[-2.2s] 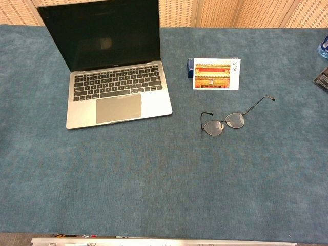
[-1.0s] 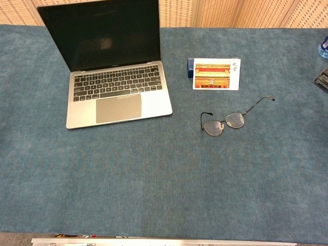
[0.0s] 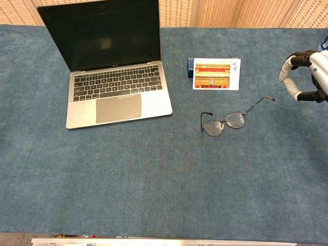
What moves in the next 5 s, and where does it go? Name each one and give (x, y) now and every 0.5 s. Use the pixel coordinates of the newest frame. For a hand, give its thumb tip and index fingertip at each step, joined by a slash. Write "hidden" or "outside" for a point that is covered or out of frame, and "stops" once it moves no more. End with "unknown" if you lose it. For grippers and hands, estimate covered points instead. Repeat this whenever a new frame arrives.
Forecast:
wire-frame eyeglasses: (230, 119) (229, 119) (227, 120) (224, 122) (223, 124) (223, 124) (223, 124) (224, 124) (226, 125) (229, 124) (230, 124)
right robot hand: (286, 80)/(281, 79) (268, 86)/(263, 85) (254, 93)/(250, 92) (244, 101)/(240, 100) (238, 108)/(235, 107) (236, 111)/(233, 111) (236, 100)/(232, 99) (233, 100)/(230, 100) (232, 107)/(229, 107) (233, 111)/(229, 111) (230, 107)/(226, 107)

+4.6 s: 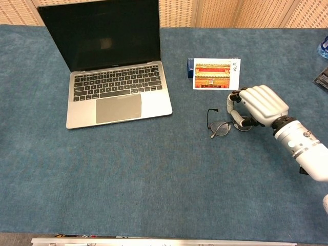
right robot hand: (233, 112)/(230, 111) (229, 106)/(225, 106) (222, 85)/(218, 84) (208, 97)/(203, 96) (196, 103)/(192, 103) (206, 99)/(201, 98) (223, 95)/(218, 94) (237, 96)/(233, 95) (248, 101)/(244, 100) (251, 108)/(248, 108) (252, 115)/(249, 113)

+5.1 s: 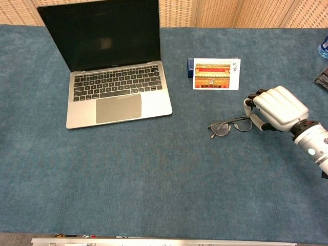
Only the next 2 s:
right robot hand: (252, 116)/(249, 114) (250, 115)/(246, 114) (241, 112)/(237, 112) (239, 112)/(236, 111) (240, 99)/(236, 98)

